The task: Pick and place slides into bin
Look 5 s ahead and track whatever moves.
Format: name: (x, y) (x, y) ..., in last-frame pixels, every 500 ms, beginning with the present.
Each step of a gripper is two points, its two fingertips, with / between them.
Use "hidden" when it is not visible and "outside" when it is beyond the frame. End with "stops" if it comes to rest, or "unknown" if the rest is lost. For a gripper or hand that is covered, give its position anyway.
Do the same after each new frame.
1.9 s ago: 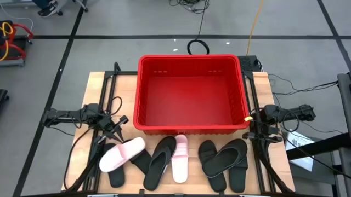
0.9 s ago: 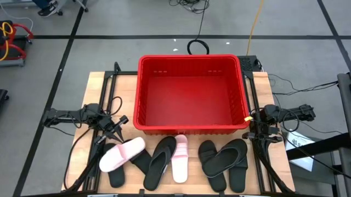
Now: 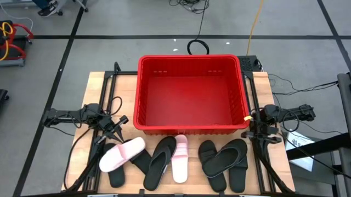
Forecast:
robot's left gripper: (123, 143)/(122, 144) (123, 143)/(122, 144) (123, 143)/(122, 144) (128, 137)/(127, 138) (123, 122)/(122, 123) (133, 114)/(132, 115) (145, 110)/(144, 112) stops
robot's right gripper: (261, 157)/(261, 157) (270, 154)/(270, 154) (268, 145)/(268, 145) (252, 136)/(252, 136) (251, 129)/(251, 129) (261, 122)/(261, 122) (257, 127)/(257, 127) (257, 127)/(257, 127) (258, 130)/(258, 130) (261, 133)/(261, 133) (256, 143)/(256, 143)

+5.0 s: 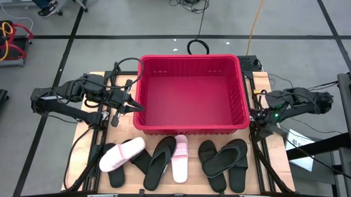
robot's right gripper: (256, 143)/(256, 143) (260, 149)/(260, 149) (264, 165)/(264, 165) (257, 167)/(257, 167) (250, 166)/(250, 163) (238, 172)/(238, 170) (242, 172)/(240, 172) (241, 170)/(239, 170) (240, 166)/(238, 166) (241, 162)/(240, 160) (243, 161)/(244, 160)

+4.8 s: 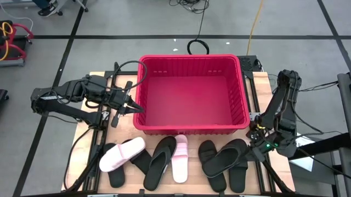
black flip-flop: (225, 158) (225, 158) (224, 158) (222, 157) (221, 157) (219, 156) (217, 154) (214, 152) stops
robot's right gripper: (241, 162)/(241, 160) (244, 157)/(246, 156) (241, 157)/(243, 156) (236, 153)/(237, 152) (232, 154)/(233, 154) (231, 152)/(232, 152) (229, 148)/(229, 147) (228, 148)/(227, 148) (228, 149)/(228, 149) stops

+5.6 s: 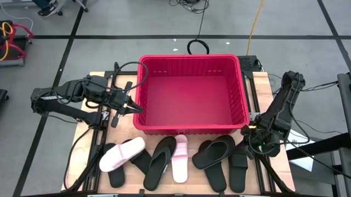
robot's right gripper: (235, 149)/(235, 149) (233, 149)/(233, 149) (230, 149)/(230, 149) (235, 158)/(235, 158) (255, 173)/(255, 173) (251, 171)/(251, 171) (234, 163)/(234, 163) (228, 158)/(227, 155) (226, 160)/(224, 156) (225, 158)/(222, 154) (226, 158)/(225, 156)

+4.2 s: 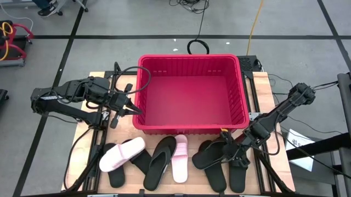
black flip-flop: (214, 153) (214, 152) (217, 147) (219, 142) (221, 137) (216, 116) (210, 108) (208, 108) stops
robot's left gripper: (143, 113)/(142, 114) (143, 113)/(142, 114) (143, 113)/(142, 114) (143, 113)/(142, 114) (143, 113)/(142, 114) (144, 112)/(143, 113) (152, 101)/(152, 103) (176, 92)/(176, 93) (194, 92)/(194, 94) (195, 95)/(194, 99) (195, 92)/(193, 99)
robot's right gripper: (225, 158)/(223, 154) (226, 158)/(223, 154) (227, 159)/(227, 159) (228, 161)/(228, 161) (231, 146)/(231, 146) (224, 121)/(224, 121) (217, 113)/(217, 113) (215, 113)/(215, 113) (215, 116)/(215, 116) (215, 116)/(215, 116) (214, 113)/(214, 113)

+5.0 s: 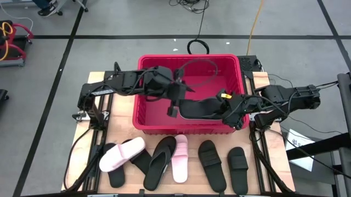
black flip-flop: (206, 108) (204, 109) (202, 110) (201, 112) (201, 112) (200, 111) (196, 98) (188, 82) (173, 69) (165, 69) (168, 79)
robot's left gripper: (195, 92)/(193, 99) (201, 86)/(201, 93) (203, 96)/(203, 102) (204, 97)/(205, 103) (204, 99)/(204, 103) (204, 100)/(204, 100) (202, 91)/(202, 91) (190, 67)/(190, 67) (167, 52)/(167, 52) (153, 57)/(153, 57) (157, 69)/(157, 69)
robot's right gripper: (214, 113)/(214, 113) (213, 113)/(213, 113) (211, 114)/(211, 114) (210, 114)/(210, 114) (209, 114)/(209, 114) (209, 114)/(209, 114) (209, 109)/(208, 105) (214, 103)/(213, 96) (219, 100)/(218, 93) stops

